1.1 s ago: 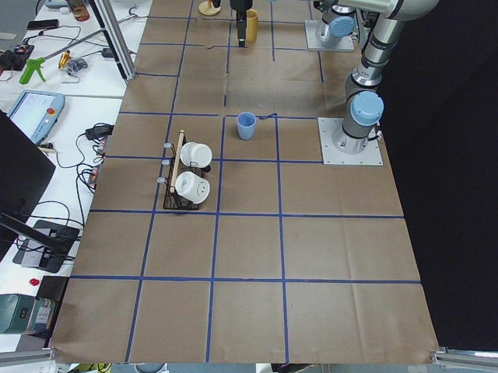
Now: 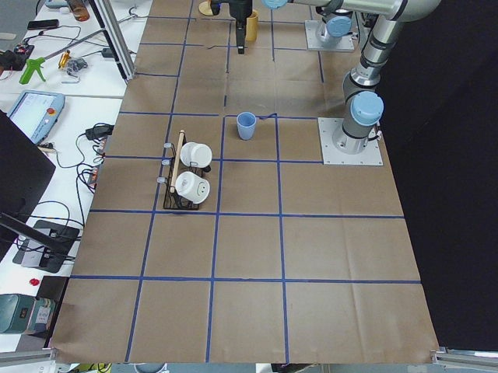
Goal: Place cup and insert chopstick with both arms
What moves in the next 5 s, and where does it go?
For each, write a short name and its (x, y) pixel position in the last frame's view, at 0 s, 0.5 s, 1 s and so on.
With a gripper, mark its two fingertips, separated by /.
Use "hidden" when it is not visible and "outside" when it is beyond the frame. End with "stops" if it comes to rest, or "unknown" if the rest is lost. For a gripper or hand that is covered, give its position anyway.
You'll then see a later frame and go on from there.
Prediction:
light blue cup: (246, 126) (246, 126) (246, 126) (244, 120) (239, 106) (233, 92) (230, 79) (229, 66) stops
right gripper: (241, 54)/(241, 48) (243, 81)/(243, 76) (245, 109)/(245, 103) (244, 117)/(244, 112) (239, 102)/(239, 98) (234, 87)/(234, 83) (229, 72)/(230, 69) (227, 58)/(227, 55) (227, 54)/(228, 49) (229, 48)/(230, 43) (232, 41)/(232, 36)

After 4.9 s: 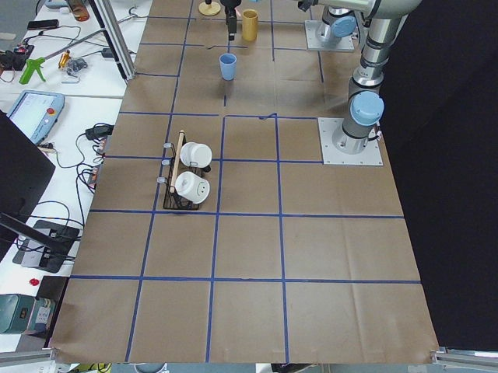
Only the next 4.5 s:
right gripper: (231, 40)/(232, 35) (234, 46)/(235, 40) (238, 51)/(238, 45) stops

